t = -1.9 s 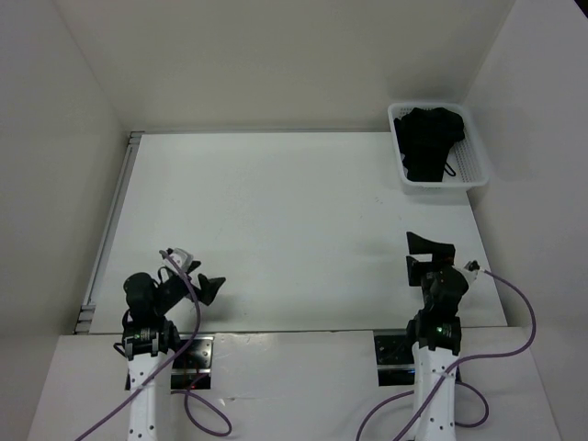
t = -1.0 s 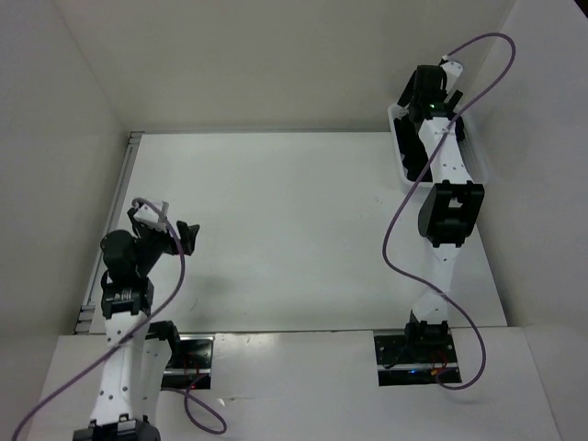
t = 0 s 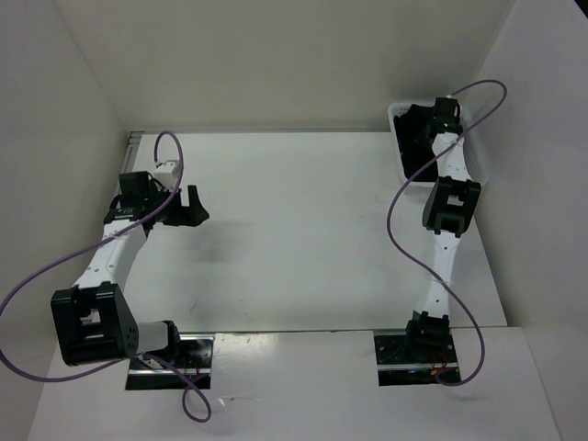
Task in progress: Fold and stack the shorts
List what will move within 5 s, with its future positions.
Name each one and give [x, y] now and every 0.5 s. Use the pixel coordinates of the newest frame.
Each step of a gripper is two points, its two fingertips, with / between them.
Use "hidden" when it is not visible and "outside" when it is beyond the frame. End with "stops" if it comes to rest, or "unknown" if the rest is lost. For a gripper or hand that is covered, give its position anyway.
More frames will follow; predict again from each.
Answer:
black shorts: [425, 141] [413, 109] [357, 148] [300, 215] [296, 231] [296, 230] [295, 216] [292, 172] [300, 203] [290, 236] [290, 236]
robot's left gripper: [183, 212]/[207, 214] [172, 177]/[198, 180] [173, 170]/[200, 174] [184, 207]/[211, 212] [224, 243]/[245, 251] [244, 263]/[257, 270] [248, 251]/[248, 251] [188, 155]/[188, 155] [193, 245]/[213, 252] [205, 248]/[220, 252] [199, 251]/[217, 255]
robot's right gripper: [419, 143]/[419, 143] [426, 62]/[426, 62] [354, 16]/[354, 16] [334, 125]/[358, 128] [280, 156]/[302, 151] [290, 175]/[295, 174] [310, 157]/[310, 157] [360, 87]/[360, 87] [336, 200]/[336, 200] [337, 230]/[337, 230] [338, 229]/[338, 229]

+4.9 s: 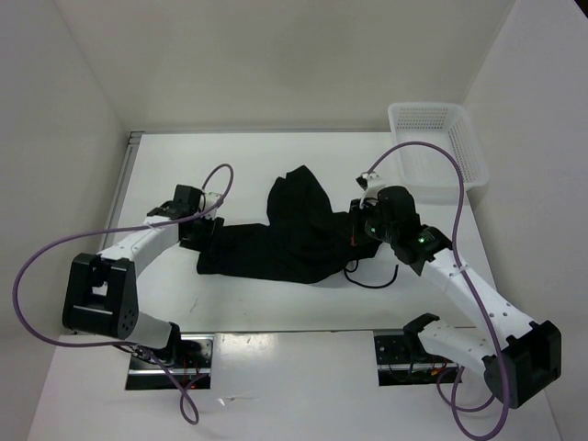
black shorts: [290, 236] [290, 236] [296, 210] [279, 169] [274, 173] [281, 188] [282, 197] [282, 197] [280, 194] [264, 180] [263, 181]
robot's left gripper: [201, 248]/[217, 252] [210, 253]/[210, 253] [187, 193]/[187, 193] [135, 137]/[135, 137] [117, 112]/[117, 112] [188, 154]/[188, 154] [202, 174]/[223, 177] [240, 252]/[258, 259] [254, 251]/[254, 251] [202, 198]/[212, 198] [184, 211]/[200, 208]
robot's right gripper: [337, 229]/[337, 229] [338, 228]/[338, 228] [347, 182]/[347, 182] [366, 132]/[366, 132] [365, 111]/[365, 111] [332, 119]/[340, 120] [337, 149]/[361, 150] [331, 173]/[353, 170] [319, 182]/[339, 176] [305, 184]/[323, 177] [302, 190]/[319, 182]

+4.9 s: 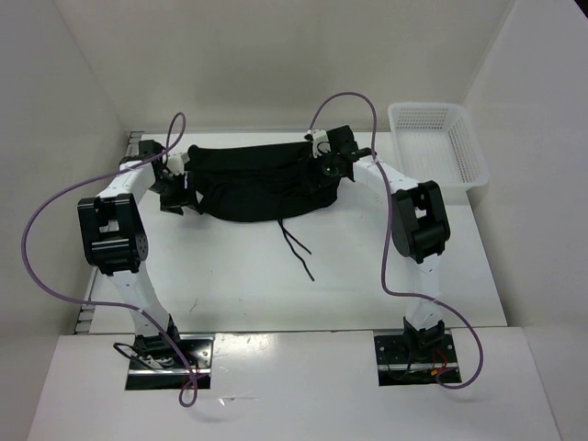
black shorts: [263, 181] [263, 181] [263, 181] [256, 185] [263, 218] [255, 205] stops
robot's left gripper: [185, 213]/[201, 210] [202, 221]/[218, 220] [204, 206]/[207, 206] [173, 191]/[173, 191] [177, 249]/[178, 249] [186, 199]/[187, 198] [193, 218]/[203, 215] [188, 234]/[199, 231] [194, 252]/[205, 248] [198, 244]/[202, 243] [198, 236]/[198, 236]
robot's right gripper: [302, 189]/[319, 181] [309, 198]/[329, 186] [322, 197]/[323, 196] [324, 169]/[324, 169] [335, 238]/[335, 238] [326, 205]/[326, 205] [320, 190]/[331, 193] [322, 201]/[336, 205] [322, 202]/[337, 205] [323, 207]/[337, 210] [328, 215]/[345, 217]

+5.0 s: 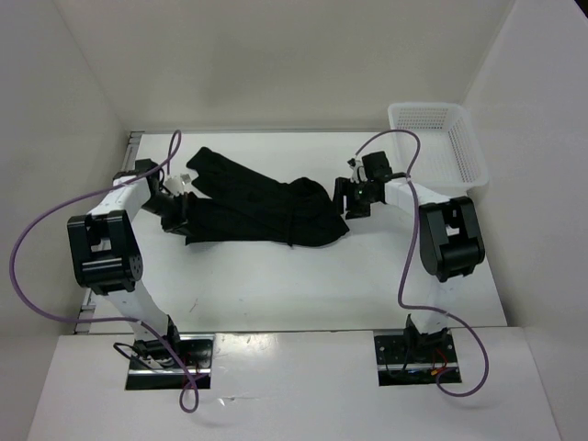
black shorts: [258, 206] [258, 206] [259, 206] [268, 133] [275, 194] [277, 230] [276, 238] stops
robot's left gripper: [198, 236]/[198, 236] [196, 237]/[196, 237] [195, 235]/[195, 235] [164, 113]/[164, 113] [179, 221]/[179, 221] [181, 278]/[181, 278] [155, 247]/[169, 244] [221, 169]/[234, 171] [234, 166]/[247, 168] [231, 172]/[244, 174] [236, 178]/[242, 179]
robot's right gripper: [328, 215]/[345, 217] [330, 220]/[345, 221] [333, 232]/[333, 232] [337, 94]/[337, 94] [343, 212]/[343, 212] [341, 257]/[341, 257] [355, 250]/[368, 253] [341, 185]/[355, 188] [353, 187]/[368, 192] [348, 194]/[363, 199] [347, 197]/[362, 202]

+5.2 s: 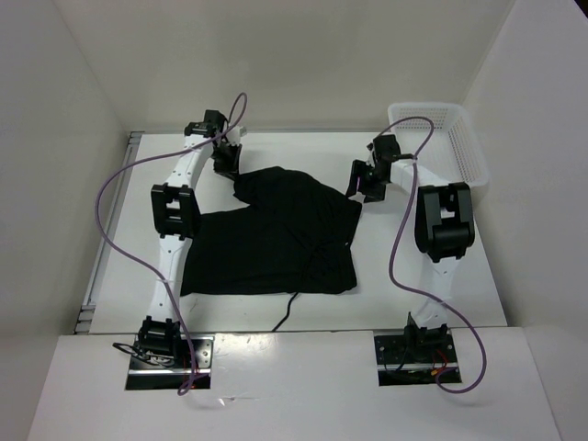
black shorts: [275, 239] [272, 243] [272, 243] [271, 243] [270, 233] [268, 227] [268, 236] [267, 243] stops
robot's left gripper: [240, 181]/[240, 181] [239, 165]/[239, 165] [238, 172]/[238, 172] [239, 173]/[239, 173] [228, 152]/[228, 152] [204, 134]/[204, 134] [191, 195]/[191, 195] [195, 198]/[195, 198] [213, 178]/[220, 178] [206, 213]/[217, 211] [211, 214]/[213, 214]
robot's right gripper: [347, 197]/[363, 201] [345, 209]/[359, 212] [355, 206]/[371, 211] [352, 217]/[353, 218] [360, 198]/[360, 198] [359, 182]/[359, 182] [345, 192]/[345, 192] [344, 194]/[344, 194] [342, 201]/[342, 201] stops

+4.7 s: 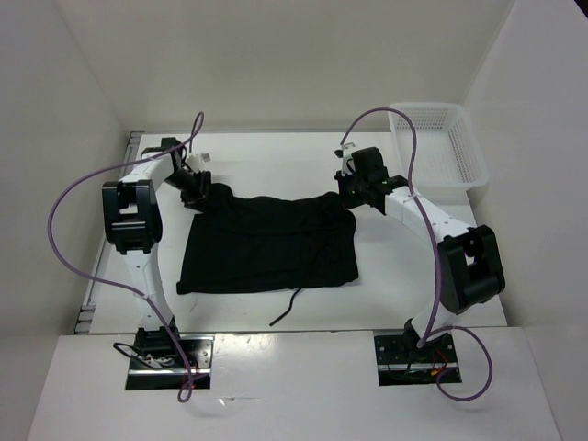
black shorts: [266, 242] [266, 243] [264, 238] [264, 257] stops
robot's left gripper: [208, 212]/[217, 210] [210, 212]/[210, 212] [183, 186]/[183, 186] [184, 246]/[185, 246] [188, 271]/[193, 269] [179, 266]/[187, 264] [182, 268]/[188, 266] [183, 264]/[188, 263] [187, 266]/[188, 266] [188, 269]/[189, 269] [180, 272]/[188, 270]
robot's right gripper: [340, 201]/[340, 201] [340, 200]/[340, 200] [346, 197]/[346, 197] [346, 233]/[346, 233] stops

